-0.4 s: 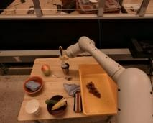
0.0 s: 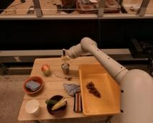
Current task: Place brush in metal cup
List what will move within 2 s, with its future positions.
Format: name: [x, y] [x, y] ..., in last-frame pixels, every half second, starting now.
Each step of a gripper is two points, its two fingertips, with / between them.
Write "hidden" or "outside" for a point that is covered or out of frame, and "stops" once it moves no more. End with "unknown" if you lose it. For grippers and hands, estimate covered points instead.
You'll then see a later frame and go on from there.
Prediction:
robot's right gripper: [62, 58]/[62, 57] [63, 58]/[63, 57] [61, 59]/[62, 56] [61, 62]/[64, 52] [60, 63]/[64, 51]

